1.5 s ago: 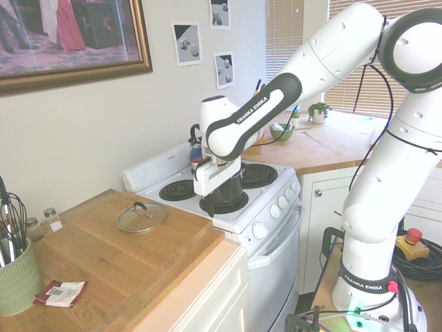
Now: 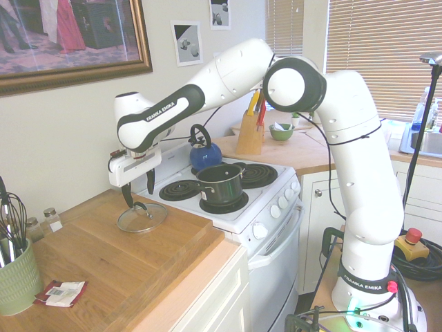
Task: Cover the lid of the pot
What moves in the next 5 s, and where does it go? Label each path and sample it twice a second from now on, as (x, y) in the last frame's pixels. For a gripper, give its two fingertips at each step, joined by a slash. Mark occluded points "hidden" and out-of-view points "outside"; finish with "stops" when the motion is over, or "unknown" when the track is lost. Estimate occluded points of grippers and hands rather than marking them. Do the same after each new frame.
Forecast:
glass pot lid: (142, 217) (142, 217) (142, 217) (142, 217) (142, 217) (138, 194) (158, 180) (192, 171) (220, 164) (219, 170) (219, 171)
robot gripper: (131, 207)/(151, 194) (128, 213)/(148, 199) (130, 213)/(146, 202) (135, 213)/(145, 207) (137, 214)/(143, 209) (133, 190)/(139, 187) (153, 175)/(160, 172) (187, 165)/(193, 163) (215, 158)/(222, 156) (215, 164)/(221, 162) (213, 165)/(219, 163)

